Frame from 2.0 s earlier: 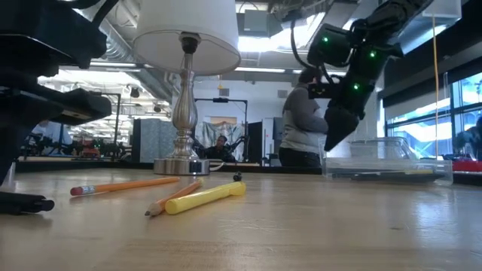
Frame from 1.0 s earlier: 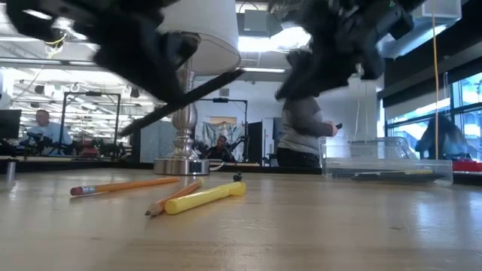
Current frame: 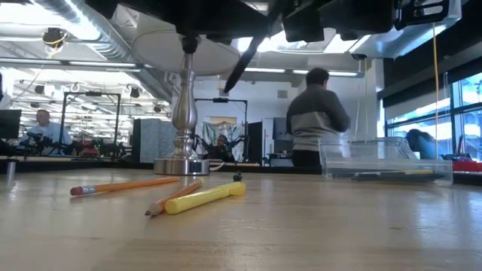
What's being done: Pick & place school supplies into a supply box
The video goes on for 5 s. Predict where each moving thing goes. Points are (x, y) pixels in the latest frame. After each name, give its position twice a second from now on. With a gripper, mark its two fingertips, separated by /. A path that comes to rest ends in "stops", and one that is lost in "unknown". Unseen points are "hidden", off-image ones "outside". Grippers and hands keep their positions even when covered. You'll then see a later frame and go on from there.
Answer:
black pen: (256, 42) (259, 45) (270, 29) (291, 54) (312, 80) (346, 116) (373, 151) (376, 168) (379, 174) stops
robot's left gripper: (270, 27)/(269, 26) (272, 36)/(272, 35) (284, 10)/(283, 9) (280, 23)/(279, 21) (232, 72)/(229, 70) (207, 75)/(205, 71) (133, 104)/(127, 98) (93, 94)/(78, 84) (43, 95)/outside outside outside
robot's right gripper: (314, 18)/(286, 25) outside outside (280, 1)/(274, 2) (291, 72)/(289, 71) (349, 126)/(348, 125) (360, 153)/(360, 151) (366, 177)/(365, 175) stops

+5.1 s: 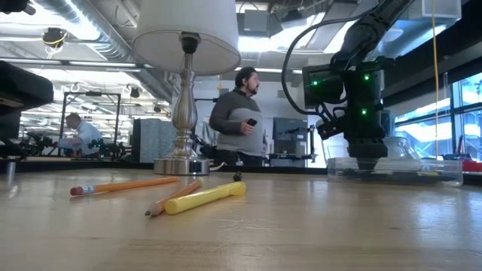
black pen: hidden hidden (9, 196) (49, 147) (145, 131) (245, 86) (271, 39) (280, 24) (285, 15) (285, 12) (292, 27)
robot's left gripper: outside outside outside (57, 152)/(51, 151) (175, 132)/(173, 132) (263, 99)/(262, 100) (292, 10)/(291, 10) outside outside outside outside
robot's right gripper: (365, 179)/(364, 172) (371, 176)/(369, 170) (372, 176)/(370, 169) (367, 165)/(366, 160) (327, 113)/(325, 114) (311, 60)/(301, 59) outside outside outside outside outside

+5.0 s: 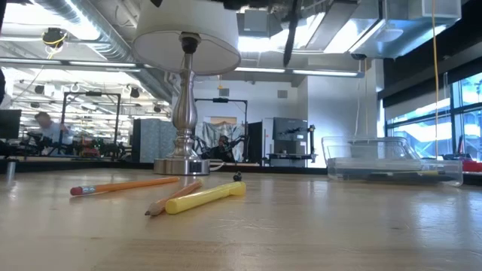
black pen: (292, 27) (317, 72) (357, 128) (378, 154) (382, 165) (383, 172) (384, 175) stops
orange pencil: (125, 186) (125, 186) (125, 186) (125, 186) (125, 186) (125, 186) (129, 186) (140, 186) (150, 186) (155, 186) (156, 186)
orange pencil: (175, 197) (175, 197) (175, 197) (175, 197) (175, 197) (175, 197) (162, 201) (129, 209) (102, 215) stops
robot's left gripper: outside (256, 84)/(254, 82) (209, 116)/(211, 112) (187, 117)/(190, 112) (157, 137)/(163, 135) (129, 161)/(136, 160) (113, 192)/(121, 194) (111, 200)/(110, 201) (117, 195)/(112, 200) (127, 132)/(125, 136) (103, 162)/(98, 162)
robot's right gripper: outside (307, 48)/(305, 48) (339, 117)/(338, 116) (360, 154)/(359, 153) (361, 161)/(361, 159) (361, 161)/(360, 159) (361, 162)/(360, 160) (361, 162)/(360, 160) (361, 161)/(360, 160) (362, 162)/(362, 160) (342, 146)/(342, 145)

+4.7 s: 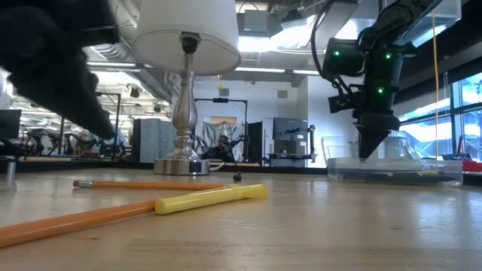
orange pencil: (156, 186) (156, 186) (156, 186) (156, 186) (156, 186) (159, 185) (170, 175) (211, 146) (261, 107) (265, 107) (270, 106)
robot's left gripper: (114, 137)/(112, 138) (98, 174)/(94, 174) (93, 174)/(88, 173) (102, 157)/(96, 156) (99, 187)/(94, 189) (102, 196)/(101, 197) (110, 183)/(109, 183) (160, 148)/(159, 149) (223, 108)/(223, 109) (242, 104)/(243, 105) (247, 102)/(248, 103)
robot's right gripper: (362, 161)/(362, 159) (326, 138)/(326, 138) (306, 126)/(306, 126) (305, 125)/(305, 126) (304, 124)/(304, 125) (292, 113)/(292, 114) (282, 97)/(281, 98) (271, 73)/(270, 76) (277, 79)/(275, 77) (280, 82)/(278, 81) (282, 83)/(277, 81)

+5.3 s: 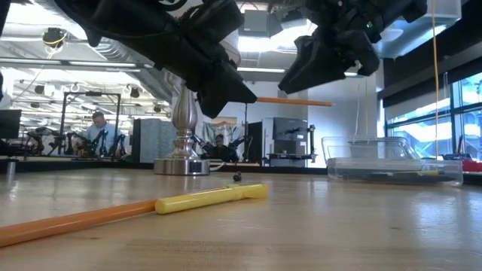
orange pencil: (276, 100) (283, 100) (289, 101) (302, 108) (334, 131) (365, 151) (377, 148) (380, 142) (383, 142) (388, 142) (399, 140)
robot's left gripper: (253, 97)/(254, 98) (256, 96)/(257, 97) (257, 96)/(258, 97) (256, 95)/(260, 99) (231, 105)/(235, 108) (229, 108)/(233, 112) (227, 110)/(231, 114) (223, 116)/(226, 119) stops
robot's right gripper: (285, 91)/(279, 88) (290, 105)/(285, 100) (292, 107)/(289, 104) (294, 109)/(293, 108) (345, 138)/(345, 137) (365, 159)/(364, 157) (375, 150)/(374, 148) (375, 147)/(374, 145) (378, 148)/(378, 146) (379, 148)/(378, 147) (393, 145)/(394, 144)

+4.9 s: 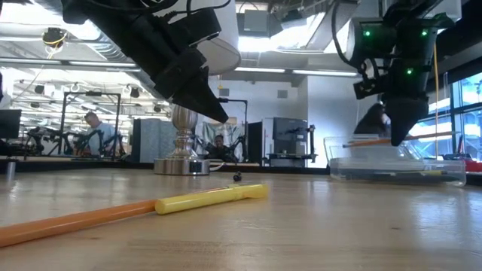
orange pencil: (401, 139) (395, 145) (395, 157) (393, 167) (392, 172) stops
orange pencil: (102, 215) (102, 215) (102, 215) (102, 215) (102, 215) (102, 215) (102, 215) (102, 215) (102, 215) (97, 205) (93, 194)
yellow highlighter: (212, 198) (212, 198) (212, 198) (212, 198) (212, 198) (212, 198) (212, 198) (212, 198) (212, 198) (217, 198) (223, 199)
robot's left gripper: (222, 116)/(226, 119) (222, 116)/(226, 120) (222, 117)/(226, 120) (222, 118)/(226, 121) (214, 133)/(210, 129) (219, 118)/(219, 109) (225, 141)/(230, 134) (231, 169)/(239, 167) (229, 173)/(238, 172) (216, 200)/(224, 200) (199, 209)/(201, 210)
robot's right gripper: (396, 145)/(396, 144) (390, 148)/(391, 147) (387, 163)/(388, 161) (384, 164)/(384, 163) (384, 165)/(384, 161) (372, 164)/(373, 161) (361, 155)/(364, 152) (350, 148)/(353, 146) stops

